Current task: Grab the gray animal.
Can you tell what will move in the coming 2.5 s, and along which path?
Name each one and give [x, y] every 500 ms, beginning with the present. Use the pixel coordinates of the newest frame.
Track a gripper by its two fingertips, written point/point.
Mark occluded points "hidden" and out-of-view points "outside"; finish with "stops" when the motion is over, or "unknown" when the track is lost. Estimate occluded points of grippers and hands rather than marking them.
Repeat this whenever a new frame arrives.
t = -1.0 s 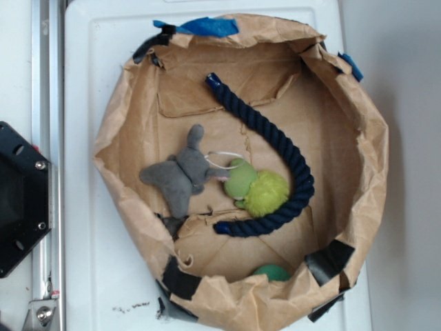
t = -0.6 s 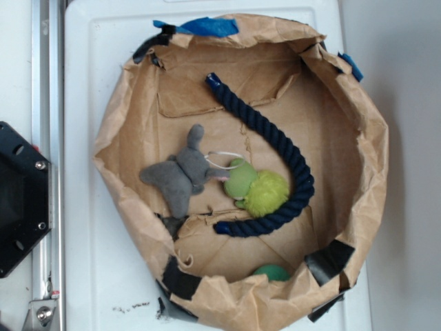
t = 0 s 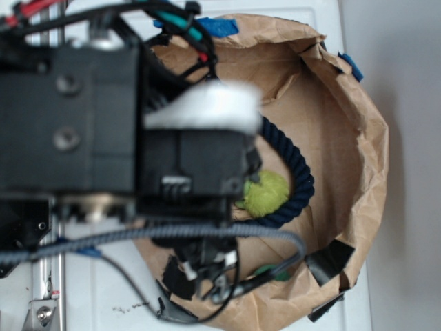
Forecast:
gray plush animal: hidden [182, 172] [183, 171] [186, 167] [188, 164] [189, 164]
robot's right gripper: [180, 145]/[213, 225] [177, 116]/[210, 180] [179, 112]/[207, 169] [183, 129]/[203, 171] [185, 133]/[202, 165] [187, 135]/[202, 168]

